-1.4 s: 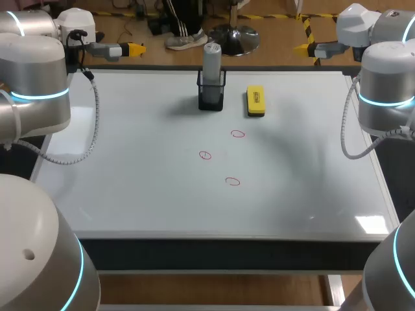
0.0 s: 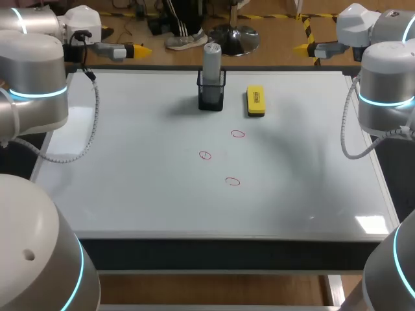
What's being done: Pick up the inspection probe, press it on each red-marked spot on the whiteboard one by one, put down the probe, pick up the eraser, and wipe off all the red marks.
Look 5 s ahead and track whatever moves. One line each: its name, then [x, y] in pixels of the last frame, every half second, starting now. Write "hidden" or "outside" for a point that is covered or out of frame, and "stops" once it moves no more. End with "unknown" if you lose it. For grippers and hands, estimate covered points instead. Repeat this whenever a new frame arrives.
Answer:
grey cylindrical inspection probe: [211, 74] [211, 74] [211, 74] [211, 74] [211, 74] [211, 74] [211, 74] [211, 74] [211, 74] [211, 62] [210, 51]
robot's left gripper: [130, 39] [150, 38] [169, 37] [189, 43] [201, 51] [210, 53] [214, 56] [216, 56] [218, 60] [219, 54] [217, 36]

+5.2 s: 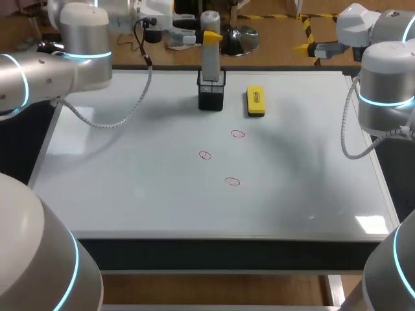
grey cylindrical inspection probe: [210, 46] [189, 41] [169, 37] [141, 47] [127, 56] stops
robot's left gripper: [216, 28] [206, 17] [174, 19] [145, 29] [131, 39] stops
robot's right gripper: [314, 35] [314, 35] [314, 35] [314, 35] [314, 35] [314, 35] [309, 39] [296, 53] [287, 55] stops

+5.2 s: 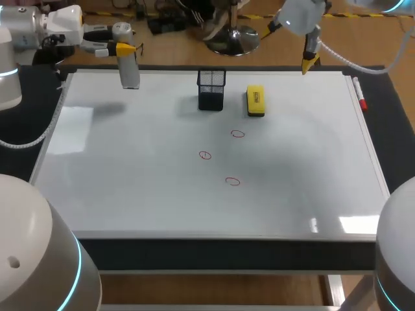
yellow whiteboard eraser: [255, 101] [255, 101] [255, 101] [255, 101] [255, 101] [255, 101] [255, 101] [255, 101] [255, 101] [258, 100] [278, 95]
robot's right gripper: [283, 56] [273, 72] [267, 82] [264, 93] [262, 93] [259, 95] [263, 101] [260, 103] [259, 101] [258, 99] [277, 93]

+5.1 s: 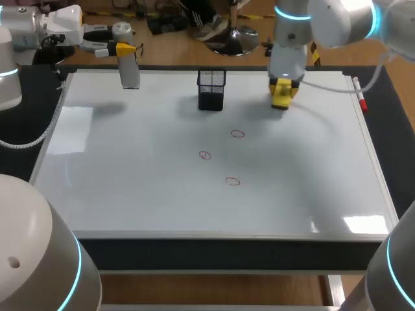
grey cylindrical inspection probe: [126, 56] [126, 56] [126, 56] [132, 58] [137, 60] [160, 79] [179, 98] [192, 113] [199, 120] [202, 124] [204, 126]
yellow whiteboard eraser: [282, 94] [318, 99] [335, 104] stops
robot's left gripper: [130, 39] [130, 39] [130, 39] [130, 39] [142, 43] [165, 63] [186, 81] [198, 98] [206, 105] [209, 108] [210, 111]
robot's right gripper: [285, 93] [319, 98] [337, 104] stops

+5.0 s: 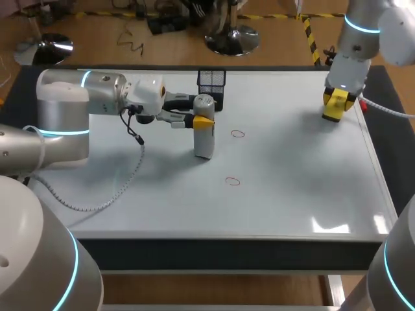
grey cylindrical inspection probe: [204, 126] [204, 126] [201, 125] [179, 128] [149, 139] [123, 148] [115, 151] stops
yellow whiteboard eraser: [336, 105] [336, 105] [336, 105] [336, 105] [336, 105] [336, 105] [336, 105] [325, 107] [291, 121] [259, 135] [224, 144]
robot's left gripper: [210, 111] [210, 111] [209, 109] [187, 110] [155, 120] [123, 131] [117, 133] stops
robot's right gripper: [337, 105] [337, 105] [337, 105] [337, 105] [337, 105] [337, 105] [337, 105] [327, 106] [292, 120] [259, 133] [221, 146]

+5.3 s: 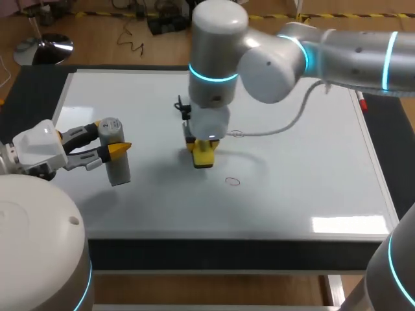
yellow whiteboard eraser: [204, 150] [203, 151] [202, 152] [205, 152] [218, 149] [230, 136] [267, 127] [308, 124] [336, 131] [343, 134] [343, 135]
robot's right gripper: [203, 148] [191, 151] [195, 152] [205, 150] [218, 148] [226, 136] [268, 123] [313, 121] [341, 131] [345, 133] [345, 133]

